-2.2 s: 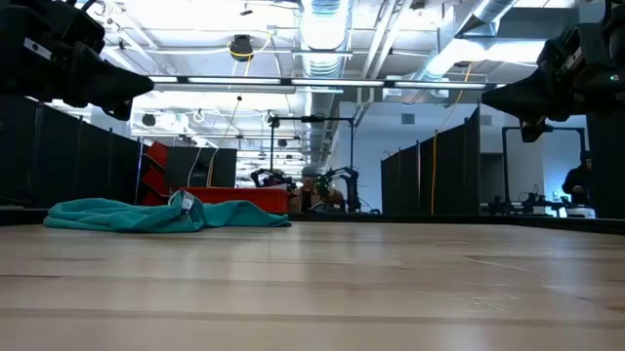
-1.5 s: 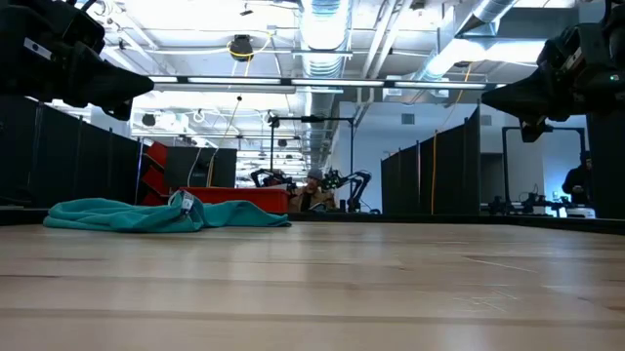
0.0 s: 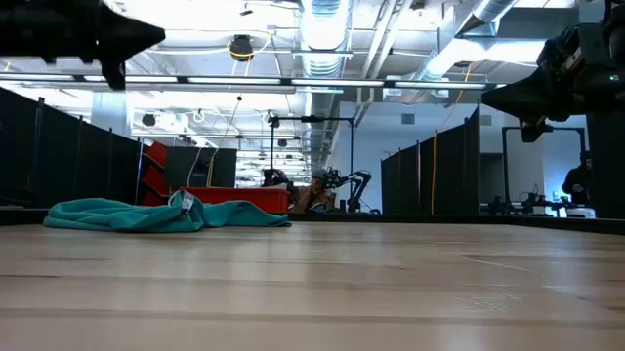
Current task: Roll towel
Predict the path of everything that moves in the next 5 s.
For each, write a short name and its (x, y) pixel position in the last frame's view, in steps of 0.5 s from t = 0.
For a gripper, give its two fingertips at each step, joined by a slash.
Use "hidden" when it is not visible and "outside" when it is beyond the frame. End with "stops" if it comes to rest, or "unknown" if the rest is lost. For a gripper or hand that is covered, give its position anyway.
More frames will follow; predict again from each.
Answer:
green towel: (166, 214) (166, 214) (166, 214) (166, 214) (166, 214) (166, 214) (171, 210) (182, 200) (194, 189) (198, 185) (198, 185)
robot's left gripper: (166, 29)/(166, 29) (227, 6)/outside (167, 139)/(172, 135) (161, 204)/(169, 208) (163, 210)/(169, 216) (157, 221)/(161, 226) (177, 199)/(177, 199) (210, 109)/(210, 109) (199, 104)/(199, 104) stops
robot's right gripper: (481, 100)/(481, 100) (481, 98)/(481, 98) (481, 99)/(481, 99) (482, 99)/(482, 99) (482, 100)/(482, 100) (482, 100)/(482, 100) (482, 96)/(482, 96) (460, 77)/(460, 77) (389, 129)/(389, 129) (335, 166)/(332, 163) (293, 186)/(291, 181)

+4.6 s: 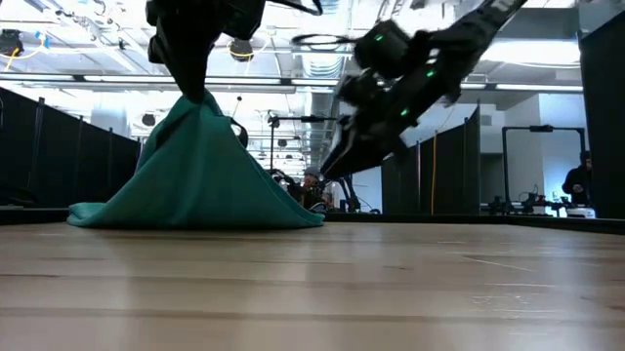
green towel: (198, 185) (198, 185) (199, 183) (200, 179) (204, 164) (203, 160) (203, 165) stops
robot's left gripper: (197, 102)/(197, 102) (197, 101)/(197, 101) (203, 96)/(203, 96) (201, 88)/(201, 88) (207, 28)/(207, 28) (192, 27)/(192, 27) (183, 20)/(183, 20) stops
robot's right gripper: (326, 177)/(322, 173) (296, 191)/(293, 186) (294, 189)/(291, 183) (299, 206)/(294, 200) (303, 206)/(299, 201) (333, 228)/(327, 223) (336, 227)/(331, 222) (330, 212)/(326, 207) (349, 217)/(344, 213) (339, 214)/(334, 210) (333, 211)/(328, 206)

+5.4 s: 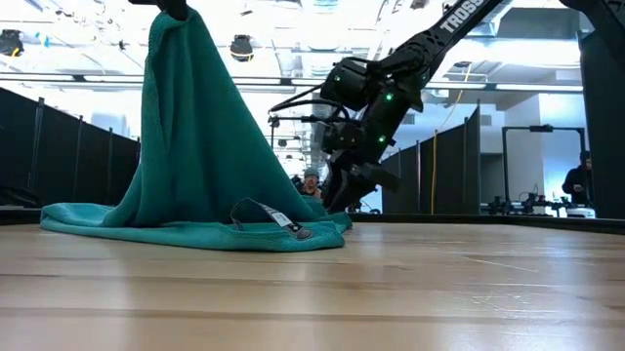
green towel: (203, 168) (203, 168) (203, 168) (203, 168) (203, 168) (203, 168) (203, 168) (203, 168) (210, 165) (233, 154) (264, 133)
robot's left gripper: (180, 18)/(180, 18) (179, 18)/(179, 18) (179, 18)/(179, 18) (179, 18)/(179, 18) (180, 16)/(180, 16) (181, 18)/(181, 18) (181, 18)/(181, 18) (181, 18)/(181, 18) (184, 20)/(184, 20) (197, 10)/(197, 10) outside
robot's right gripper: (333, 211)/(327, 205) (322, 200)/(318, 194) (324, 196)/(320, 192) (322, 188)/(317, 186) (312, 200)/(307, 199) (321, 205)/(316, 205) (326, 216)/(321, 215) (316, 214)/(314, 213) (327, 164)/(327, 164) (352, 93)/(352, 93) (373, 47)/(373, 47)

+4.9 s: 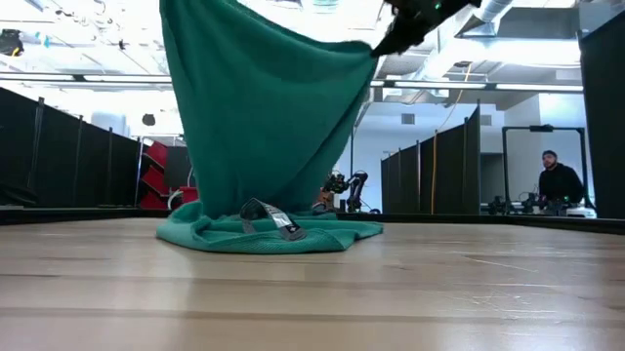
green towel: (262, 135) (270, 128) (276, 121) (293, 113) (314, 114) (317, 118) (342, 127) (373, 137) (404, 147) (389, 150) (381, 149)
robot's left gripper: outside outside outside outside outside outside outside outside outside outside (297, 35)/(297, 36)
robot's right gripper: (370, 55)/(370, 55) (371, 40)/(371, 40) (370, 1)/(370, 1) outside outside outside outside outside outside outside outside

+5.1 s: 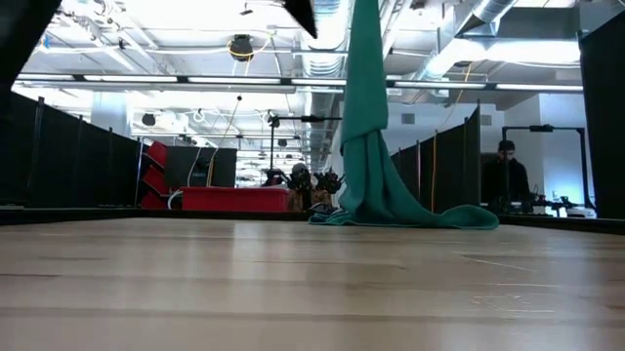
green towel: (379, 148) (387, 146) (392, 146) stops
robot's left gripper: (320, 42)/(321, 43) (359, 109)/(360, 112) (379, 109)/(380, 113) (377, 110)/(379, 113) (383, 118)/(386, 122) (388, 113)/(391, 117) (384, 106)/(387, 110) (385, 115)/(388, 119) (381, 114)/(383, 117) (378, 117)/(378, 118) (376, 92)/(376, 92)

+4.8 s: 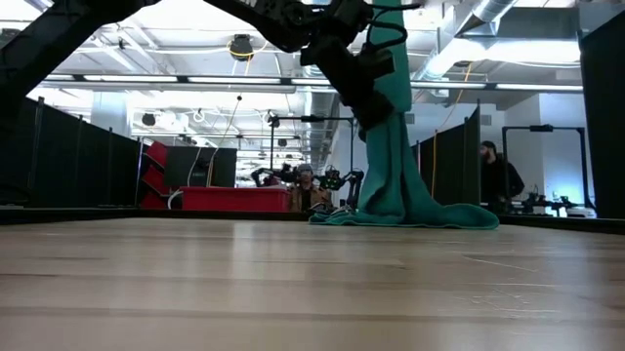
green towel: (394, 146) (394, 146) (393, 146) (399, 146) (401, 145) (400, 145) (399, 143) (396, 137) (379, 130) (343, 126) (318, 111)
robot's left gripper: (378, 116)/(378, 116) (376, 118)/(376, 118) (384, 114)/(385, 114) (374, 121)/(381, 116) (386, 129)/(390, 117) (378, 119)/(381, 107) (381, 89)/(381, 86) (380, 35)/(380, 35) outside outside outside
robot's right gripper: outside outside outside outside outside outside outside outside (389, 14)/(389, 14) (385, 16)/(385, 16) outside

